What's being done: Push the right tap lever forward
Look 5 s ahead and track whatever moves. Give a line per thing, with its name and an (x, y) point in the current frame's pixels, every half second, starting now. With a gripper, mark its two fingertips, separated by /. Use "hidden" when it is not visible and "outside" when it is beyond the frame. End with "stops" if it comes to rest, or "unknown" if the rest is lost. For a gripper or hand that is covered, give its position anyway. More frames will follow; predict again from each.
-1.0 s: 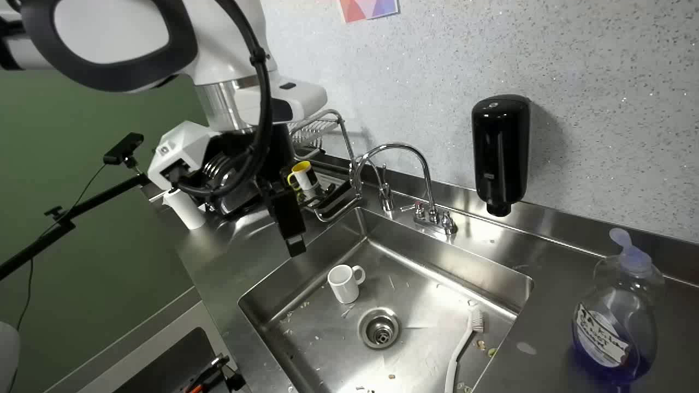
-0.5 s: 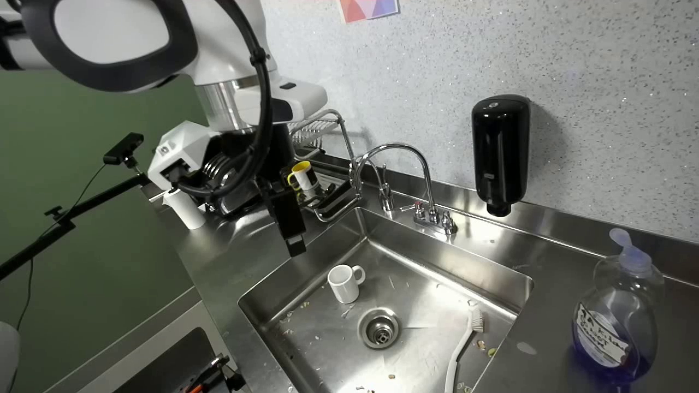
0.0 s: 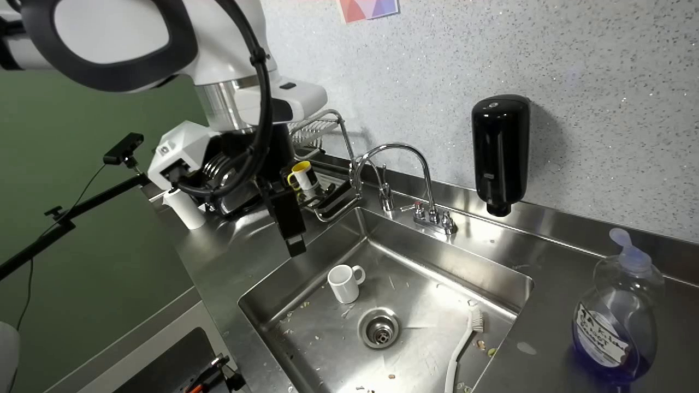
gripper: (300, 251)/(284, 221) (348, 216)/(324, 198) (388, 229)/(361, 214) (391, 231)/(365, 216) (417, 231)/(384, 223) (444, 227)/(411, 222) (458, 225)/(426, 220) (451, 227)/(428, 223) (443, 228)/(438, 227) (448, 229)/(448, 229) (453, 226)/(453, 226)

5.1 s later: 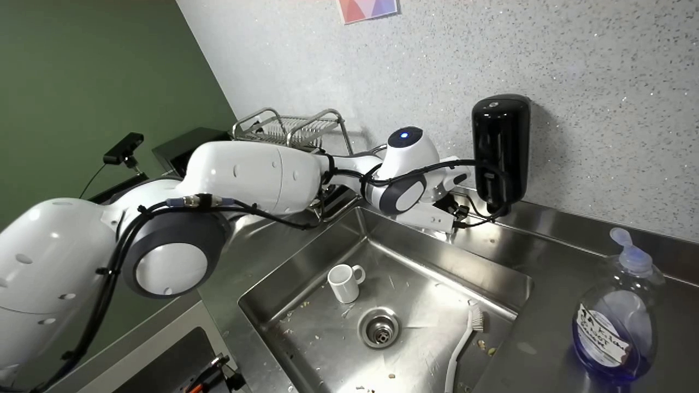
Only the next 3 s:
gripper: (453, 226)/(453, 226) (454, 226)/(454, 226) (460, 224)/(460, 224) (463, 222)/(463, 222) (459, 216)/(458, 216) (449, 214)/(448, 214) (430, 228)/(430, 228)

